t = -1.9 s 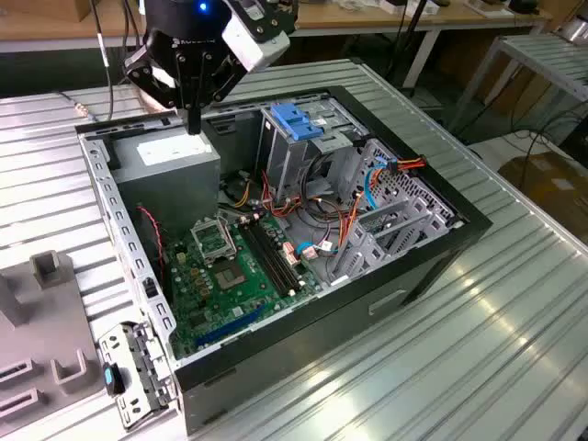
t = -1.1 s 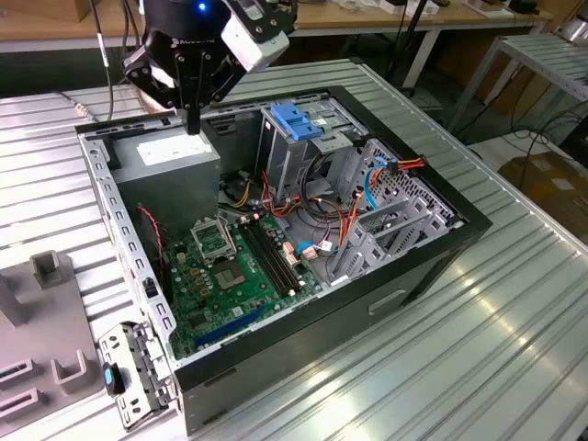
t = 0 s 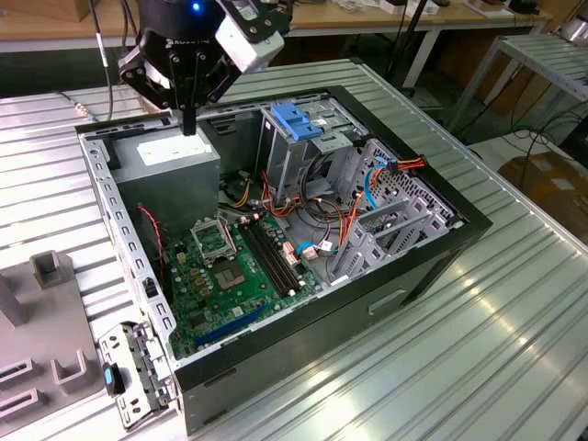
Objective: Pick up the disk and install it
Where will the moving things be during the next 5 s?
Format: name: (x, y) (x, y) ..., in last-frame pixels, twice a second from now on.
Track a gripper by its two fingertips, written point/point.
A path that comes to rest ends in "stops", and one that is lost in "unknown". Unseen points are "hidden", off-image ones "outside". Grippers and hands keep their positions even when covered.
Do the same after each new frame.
gripper: (192, 133)/(191, 133) (190, 133)/(190, 134) (189, 134)/(189, 134) (188, 134)/(188, 134) (187, 134)/(186, 134) (186, 135)/(185, 135) (184, 135)/(184, 135) (183, 135)/(182, 135) stops

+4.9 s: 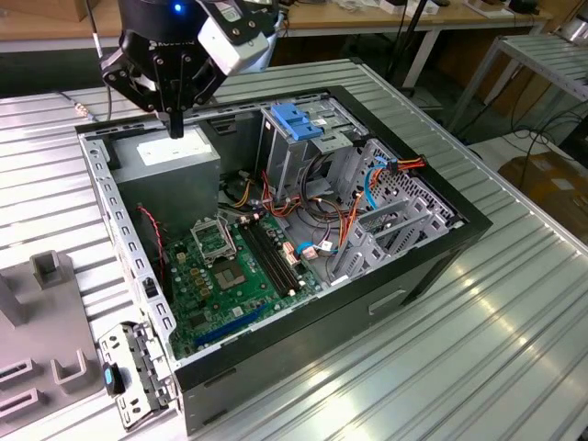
gripper: (179, 136)/(179, 136) (178, 136)/(177, 137) (176, 137)/(175, 137) (174, 137)/(173, 137) (172, 138)/(172, 138) (170, 138)/(170, 138) (168, 139)/(168, 139) (165, 140)/(165, 140) (161, 141)/(160, 141) (156, 142)/(155, 142) (153, 143)/(152, 143)

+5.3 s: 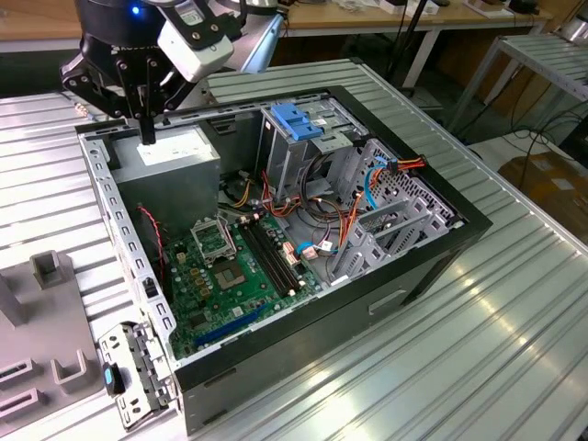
gripper: (151, 143)/(150, 143) (147, 144)/(147, 144) (144, 145)/(143, 145) (140, 146)/(140, 146) (137, 147)/(136, 147) (134, 147)/(134, 148) (132, 148)/(131, 148) (130, 149)/(129, 149) (127, 149)/(126, 150) (124, 150)/(124, 150) (122, 151)/(121, 151)

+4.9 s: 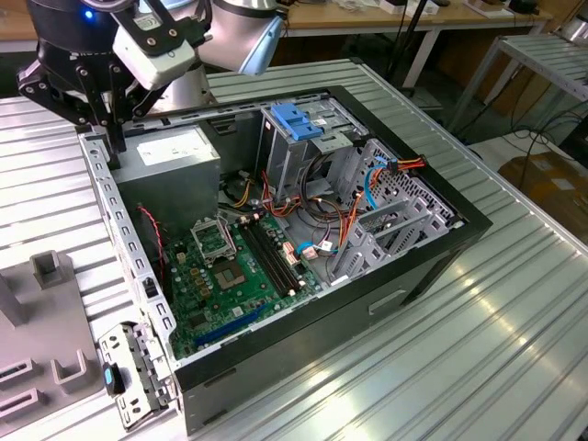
gripper: (122, 151)/(122, 151) (120, 151)/(119, 151) (118, 152)/(117, 152) (115, 152)/(115, 153) (113, 153)/(112, 153) (111, 154)/(110, 154) (108, 154)/(107, 155) (105, 155)/(105, 155) (102, 156)/(102, 156) (100, 157)/(99, 157) (96, 158)/(95, 158)

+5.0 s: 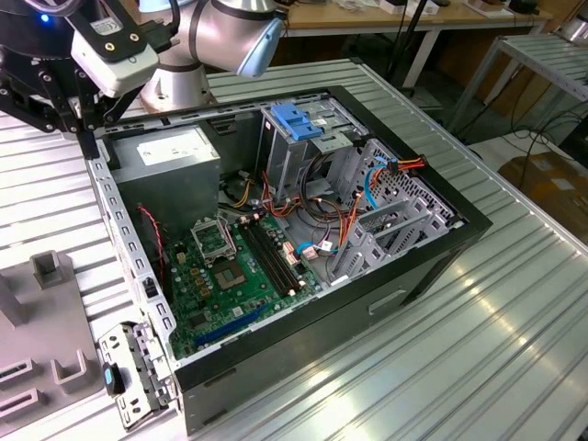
gripper: (96, 158)/(95, 158) (92, 159)/(91, 159) (89, 159)/(89, 160) (85, 161)/(84, 161) (81, 161)/(81, 162) (78, 162)/(77, 162) (75, 163)/(74, 163) (71, 164)/(71, 164) (68, 165)/(67, 165) (65, 166)/(64, 166) (63, 166)/(62, 166)

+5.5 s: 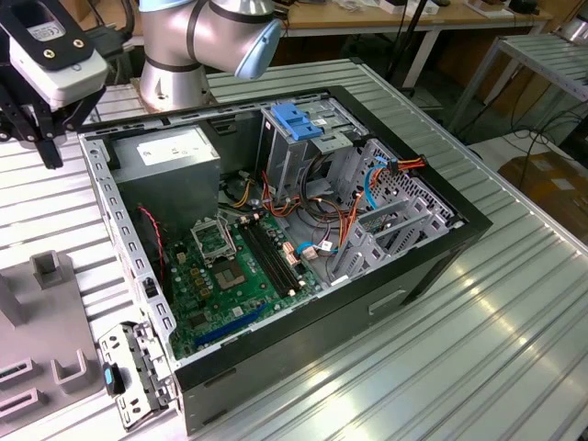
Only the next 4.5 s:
gripper: (59, 167)/(59, 167) (57, 168)/(56, 168) (54, 168)/(53, 169) (51, 169)/(50, 169) (48, 170)/(47, 170) (44, 171)/(43, 171) (40, 172)/(40, 172) (37, 173)/(37, 173) (34, 173)/(34, 174) (21, 175)/(21, 176)

